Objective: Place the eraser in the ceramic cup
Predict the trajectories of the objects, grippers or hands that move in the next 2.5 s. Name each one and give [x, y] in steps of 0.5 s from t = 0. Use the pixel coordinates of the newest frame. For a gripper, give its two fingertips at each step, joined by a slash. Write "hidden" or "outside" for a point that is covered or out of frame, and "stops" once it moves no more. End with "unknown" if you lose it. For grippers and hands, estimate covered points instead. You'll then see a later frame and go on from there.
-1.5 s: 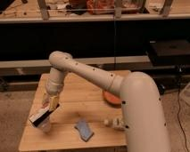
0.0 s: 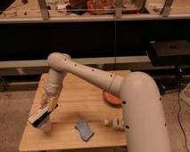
black and white eraser: [43, 115] [41, 116] [38, 117] [36, 119] [37, 121] [39, 120]
robot's right gripper: [44, 108]/[43, 107] [43, 108]/[42, 107] [40, 110]/[39, 109] [44, 115]/[32, 108] [47, 118]/[28, 106] [47, 117]/[29, 105]

